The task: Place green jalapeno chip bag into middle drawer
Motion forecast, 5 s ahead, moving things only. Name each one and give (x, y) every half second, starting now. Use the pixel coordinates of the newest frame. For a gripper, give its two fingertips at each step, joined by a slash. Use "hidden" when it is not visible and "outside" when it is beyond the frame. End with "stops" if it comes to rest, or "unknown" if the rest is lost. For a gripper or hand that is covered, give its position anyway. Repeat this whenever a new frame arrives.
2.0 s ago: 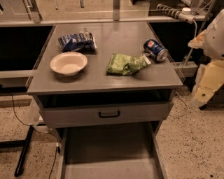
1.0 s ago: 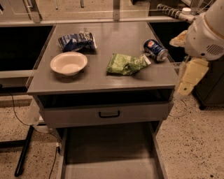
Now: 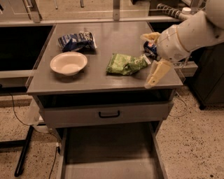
green jalapeno chip bag: (127, 64) (127, 64) (127, 64) (128, 64) (128, 65) (127, 63) (126, 63) (127, 63) (129, 64) (133, 65) (139, 71)
robot gripper: (141, 37)/(147, 87) (133, 36)/(137, 82) (128, 38)/(131, 81) (129, 41)/(133, 81) (130, 44)/(135, 81) (129, 54)/(131, 70) (129, 59)/(130, 64) (130, 60)/(131, 64) (132, 59)/(134, 64) (138, 57)/(140, 62) (145, 61)/(147, 67)

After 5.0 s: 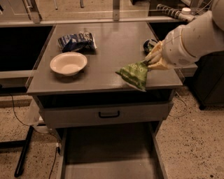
green jalapeno chip bag: (139, 71) (145, 93) (149, 119) (144, 128) (139, 136) (135, 144) (133, 148) (130, 149) (126, 149) (123, 150) (119, 151)
robot gripper: (145, 61)/(147, 67) (151, 83)/(153, 90) (154, 110)/(156, 118) (150, 120)/(151, 127) (145, 130)/(146, 137) (141, 138)/(142, 144) (138, 142)/(139, 148) (135, 143)/(136, 149) (131, 143)/(132, 148) (128, 145)/(129, 150) (124, 148)/(125, 153)

